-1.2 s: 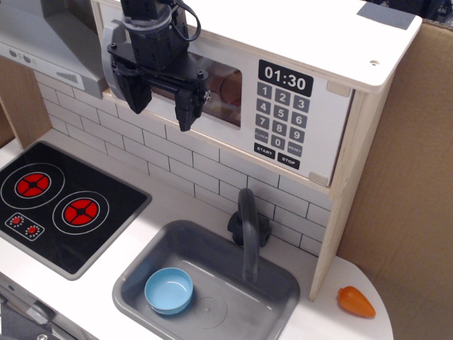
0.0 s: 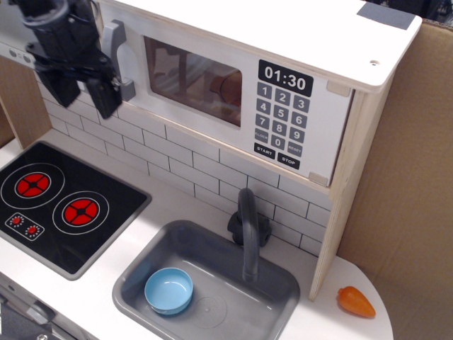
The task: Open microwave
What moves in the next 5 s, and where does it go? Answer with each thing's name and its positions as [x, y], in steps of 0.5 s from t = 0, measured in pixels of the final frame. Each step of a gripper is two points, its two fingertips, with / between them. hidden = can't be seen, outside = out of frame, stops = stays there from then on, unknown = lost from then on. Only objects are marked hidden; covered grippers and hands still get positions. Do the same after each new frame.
white microwave door: [218, 92] [218, 92] [218, 92] [218, 92] [214, 97] [204, 109] [197, 117] [197, 117] [197, 117] [193, 127] [188, 137]
black robot gripper: [67, 106]/[107, 117] [81, 90]/[119, 100] [96, 90]/[125, 98] [98, 83]/[118, 89] [85, 88]/[100, 93] [51, 110]/[65, 117] [4, 112]/[28, 120] outside [88, 0]/[122, 16] [90, 54]/[131, 69] [91, 108]/[140, 123]

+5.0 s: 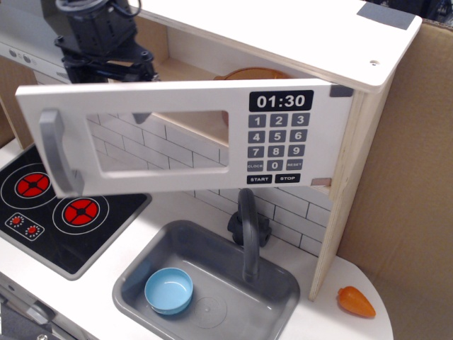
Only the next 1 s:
white microwave door: [188, 137] [185, 156] [182, 174]
black robot gripper: [91, 108]/[140, 123] [132, 124]/[178, 140] [173, 141]/[217, 156]

